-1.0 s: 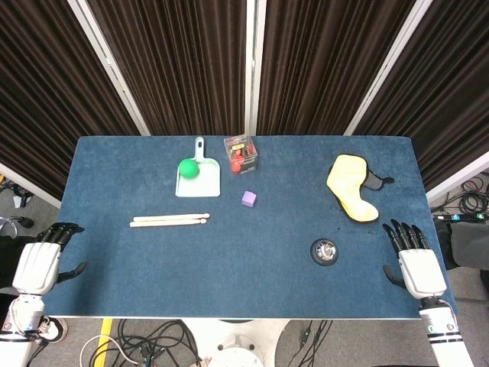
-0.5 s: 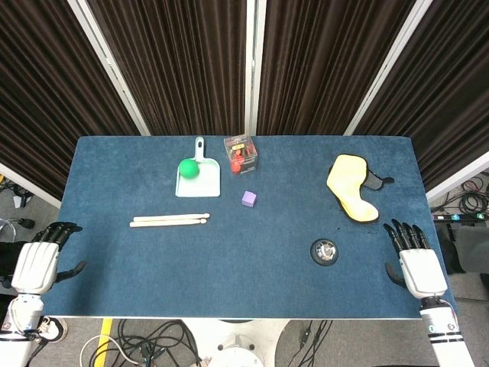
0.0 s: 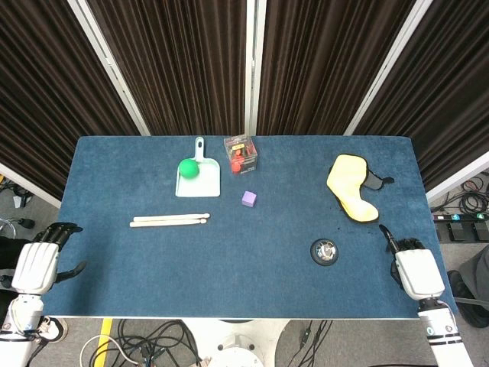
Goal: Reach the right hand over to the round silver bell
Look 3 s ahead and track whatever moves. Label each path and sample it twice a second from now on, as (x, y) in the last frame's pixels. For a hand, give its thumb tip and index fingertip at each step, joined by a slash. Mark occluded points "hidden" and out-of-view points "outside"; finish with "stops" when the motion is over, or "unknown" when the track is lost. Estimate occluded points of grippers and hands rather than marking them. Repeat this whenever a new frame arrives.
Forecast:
right robot hand: (395, 262)/(380, 226) (377, 269)/(358, 238) (356, 274)/(337, 246) (350, 274)/(331, 246) stops

